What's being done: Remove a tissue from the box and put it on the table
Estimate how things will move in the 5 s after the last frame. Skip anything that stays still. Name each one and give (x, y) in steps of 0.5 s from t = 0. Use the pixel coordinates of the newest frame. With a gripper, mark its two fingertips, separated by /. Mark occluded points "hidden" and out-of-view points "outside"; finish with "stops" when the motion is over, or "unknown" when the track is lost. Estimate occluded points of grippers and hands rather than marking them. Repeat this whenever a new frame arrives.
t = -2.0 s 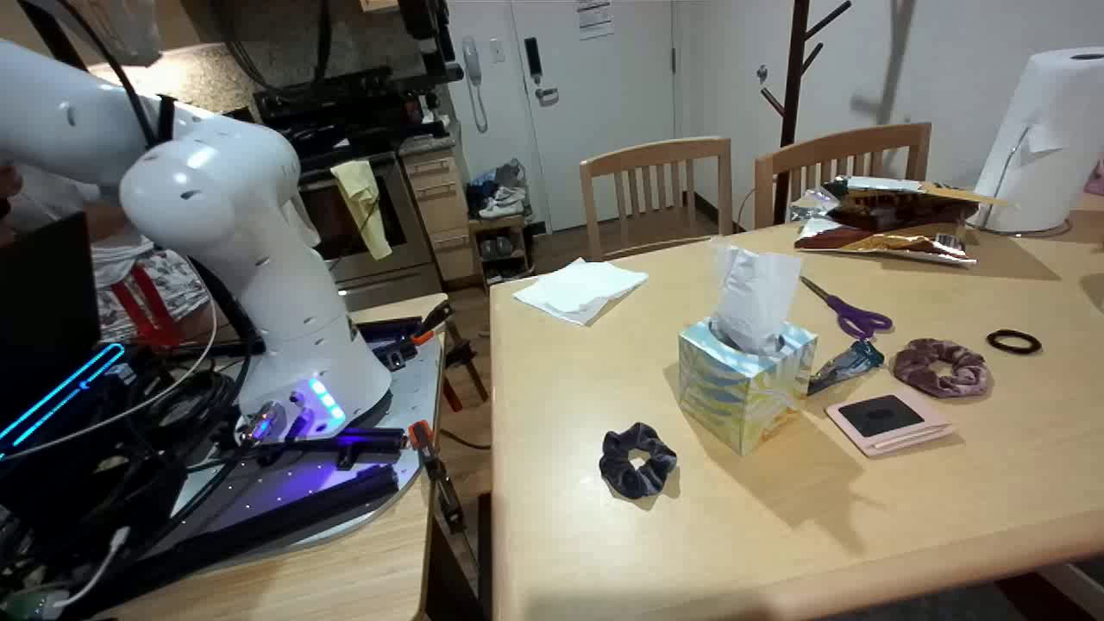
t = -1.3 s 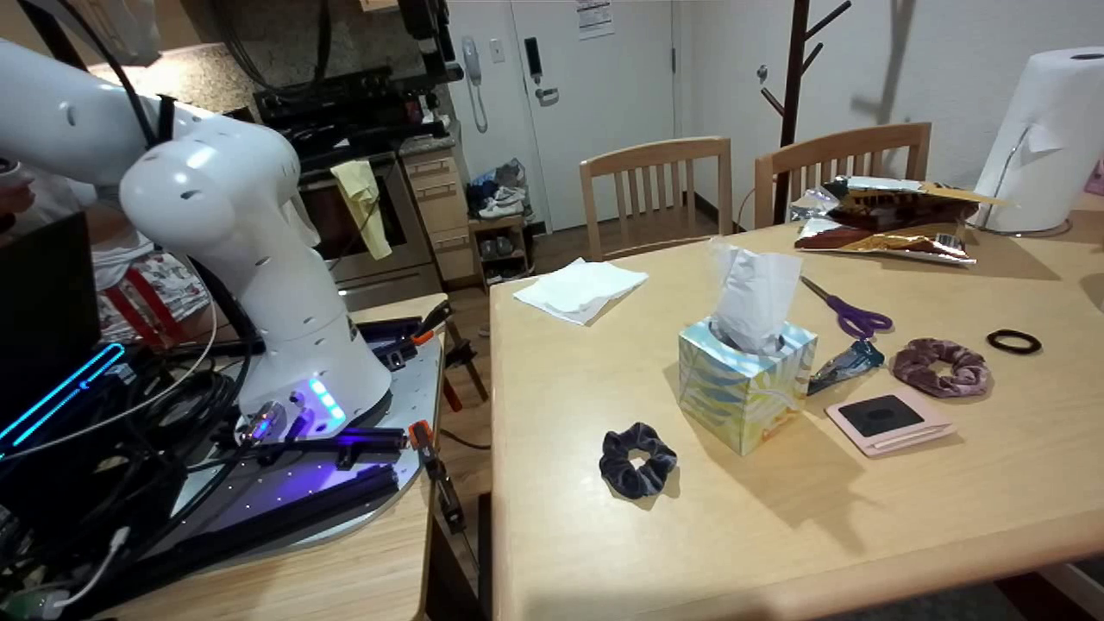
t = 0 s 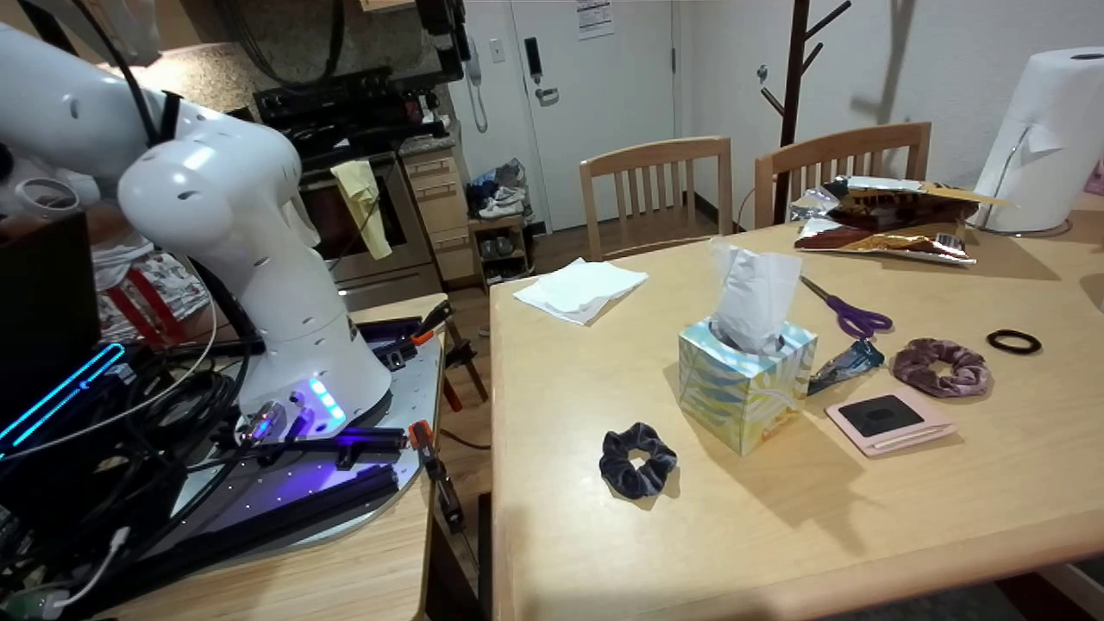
gripper: (454, 73)/(464, 62) (502, 62)/(504, 51) (564, 55)/(558, 44) (609, 40)/(599, 30) (650, 37)/(636, 28) (696, 79)/(679, 64) (723, 128)/(702, 107) (740, 171)/(722, 139) (722, 213)/(721, 172) (694, 232)/(694, 192) (688, 218)/(665, 186)

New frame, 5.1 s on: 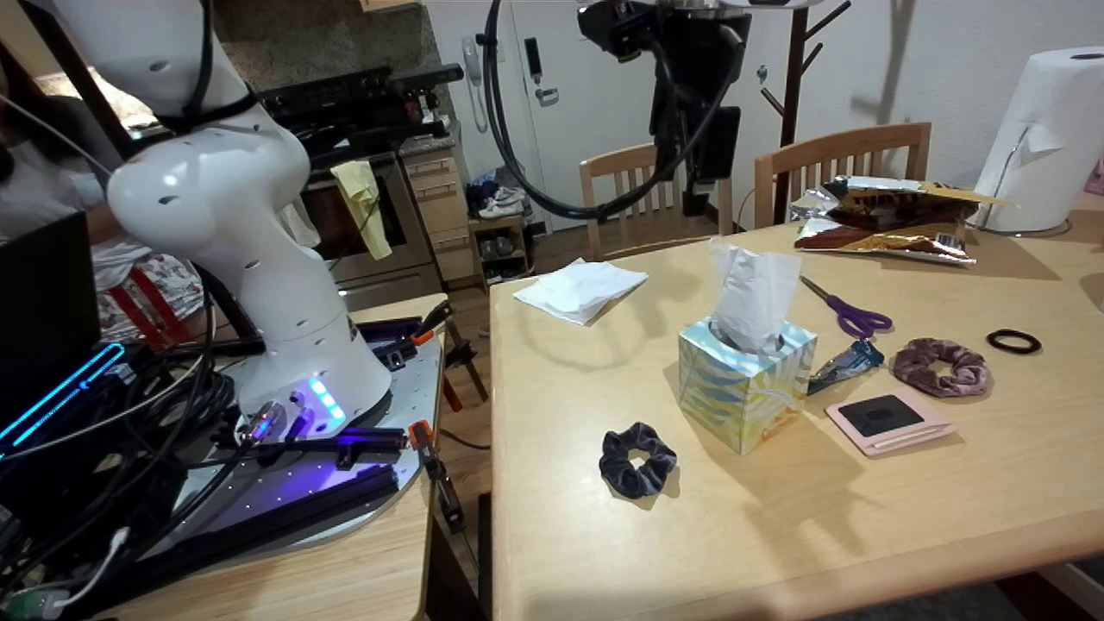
gripper: (692, 214)/(665, 183) (703, 205)/(665, 177) (716, 219)/(655, 194) (748, 215)/(666, 202) (774, 220)/(695, 220) (751, 255)/(671, 246) (750, 258)/(668, 250) (747, 260)/(668, 253) (733, 278)/(681, 274) (716, 274)/(704, 273) (720, 234)/(719, 234)

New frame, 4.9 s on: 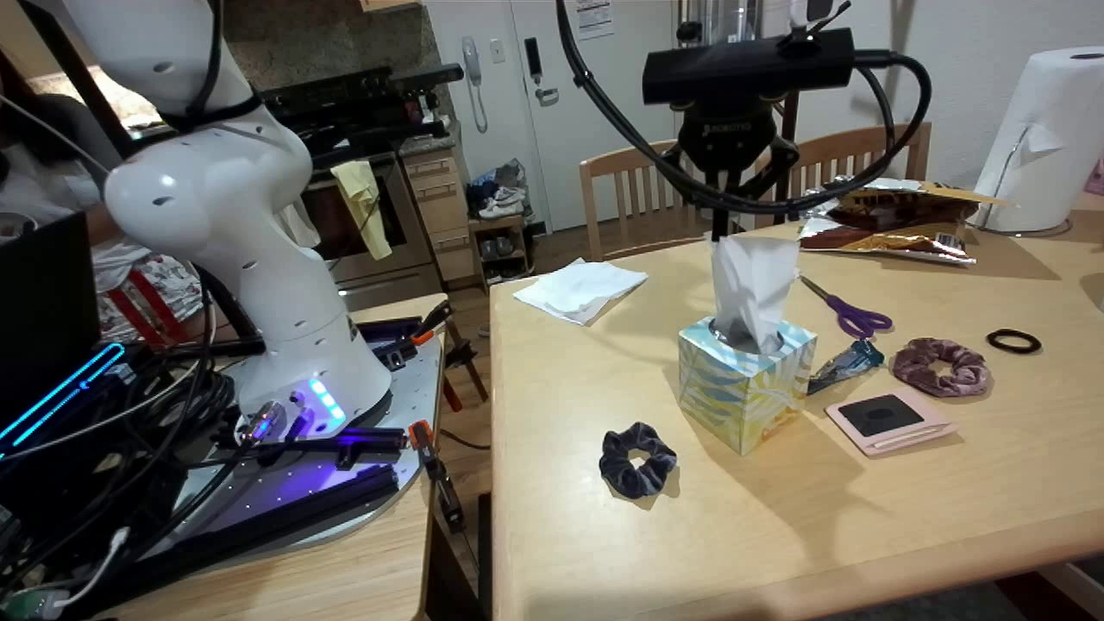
white tissue: (754, 291) (757, 275) (731, 236) (691, 200) (636, 190) (605, 224) (607, 265) (632, 282) (640, 299) (645, 315) (645, 326)
gripper: (719, 239)/(719, 239) (718, 206)/(717, 206) (705, 136)/(704, 136) (669, 79)/(668, 79) (632, 84)/(631, 84) (599, 147)/(599, 147) (608, 192)/(607, 192) (633, 214)/(633, 214) (640, 246)/(640, 245) (648, 269)/(648, 269) (650, 292)/(649, 292)

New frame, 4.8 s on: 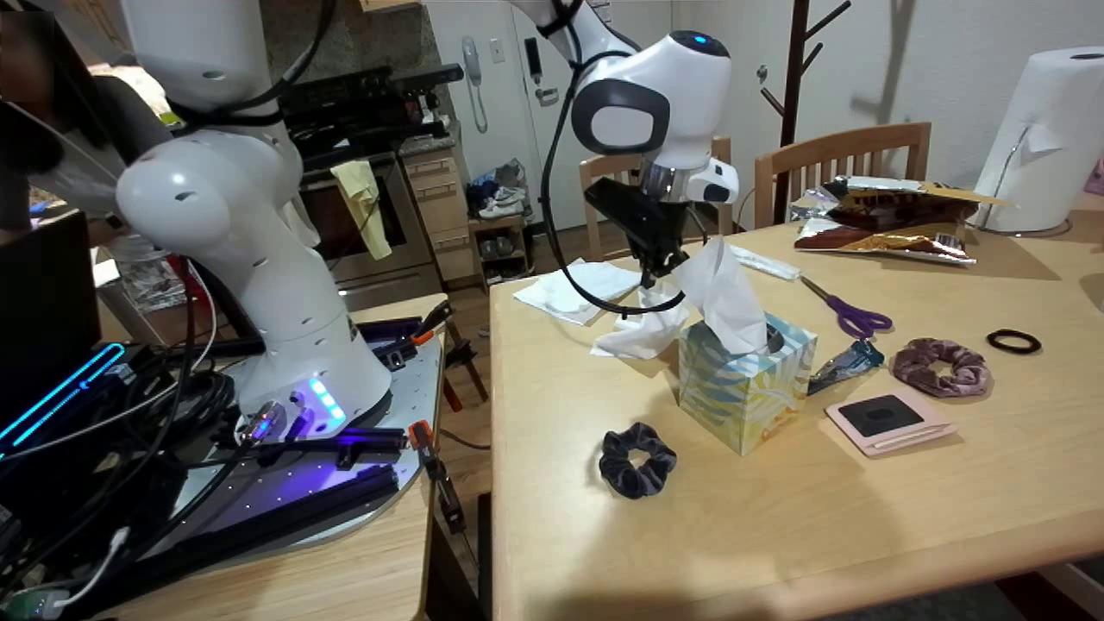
white tissue: (643, 324) (647, 328) (643, 300) (620, 286) (611, 309) (617, 315) (623, 321) stops
patterned tissue box: (745, 383) (745, 383) (745, 383) (745, 383) (745, 383) (745, 383) (745, 383) (745, 383) (745, 383) (744, 380) (727, 368)
gripper: (647, 286)/(646, 285) (654, 292)/(653, 292) (650, 244)/(650, 244) (619, 227)/(619, 227) (639, 256)/(638, 256) (671, 286)/(671, 286) (676, 298)/(676, 298) (677, 298)/(676, 297) (677, 297)/(677, 296) (694, 306)/(693, 306) (679, 319)/(678, 319)

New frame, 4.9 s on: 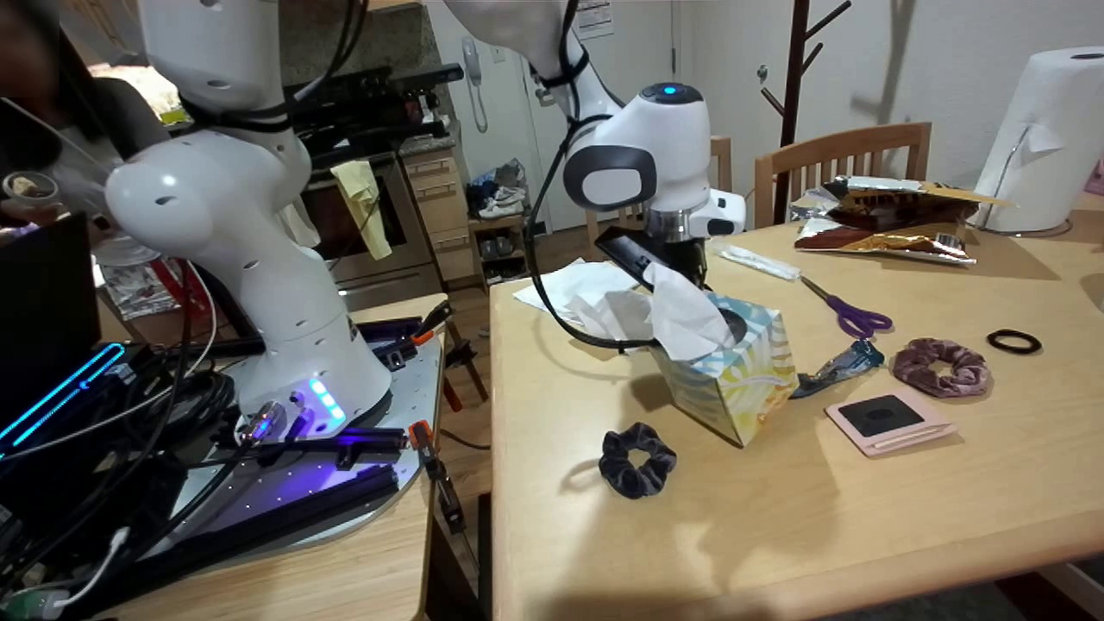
white tissue: (628, 314) (623, 311) (639, 314) (657, 318) (674, 323) (699, 337) (699, 337) (676, 330) (645, 333) (617, 344) (615, 346)
patterned tissue box: (728, 369) (721, 363) (746, 372) (773, 382) (800, 392) (823, 382) stops
pink card wallet: (888, 423) (888, 423) (890, 423) (892, 423) (894, 423) (909, 428) (925, 435) stops
blue snack wrapper: (837, 369) (837, 369) hidden hidden hidden hidden (869, 383) stops
gripper: (680, 319)/(680, 319) (672, 312)/(672, 312) (681, 320)/(681, 320) (686, 324)/(686, 324) (727, 342)/(727, 342) (772, 326)/(772, 326) (744, 325)/(743, 324) (725, 317)/(725, 317) (700, 320)/(700, 320) (670, 334)/(670, 333) (662, 342)/(662, 342)

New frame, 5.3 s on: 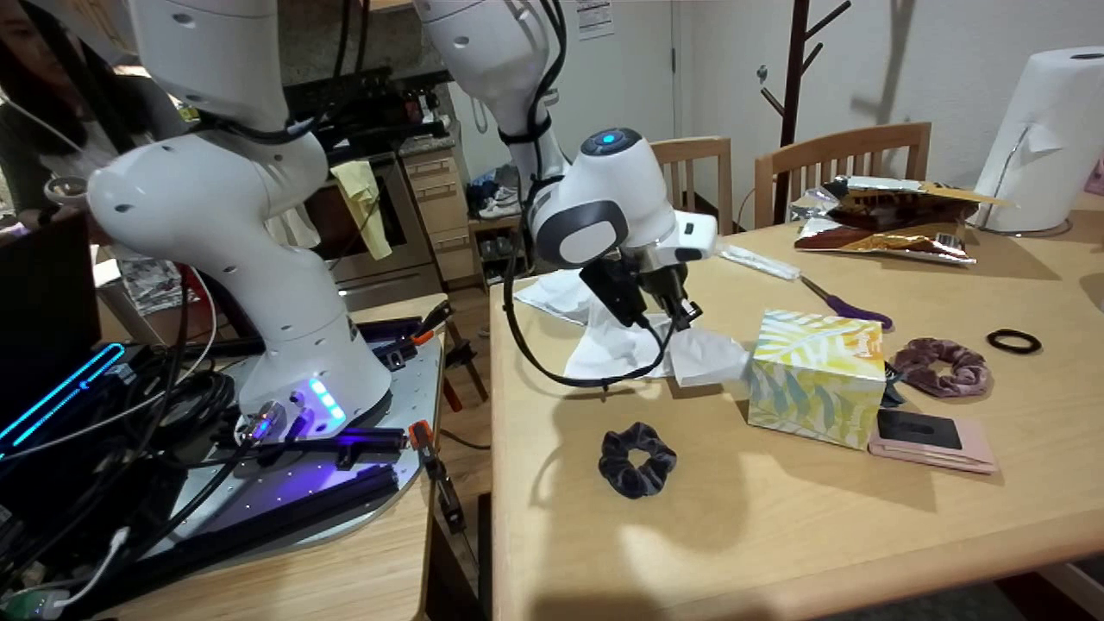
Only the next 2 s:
white tissue: (621, 342) (689, 315) stops
gripper: (682, 331)/(681, 331) (735, 266)/(733, 266) (751, 268)/(726, 262) (753, 288)/(709, 274) (739, 255)/(695, 242)

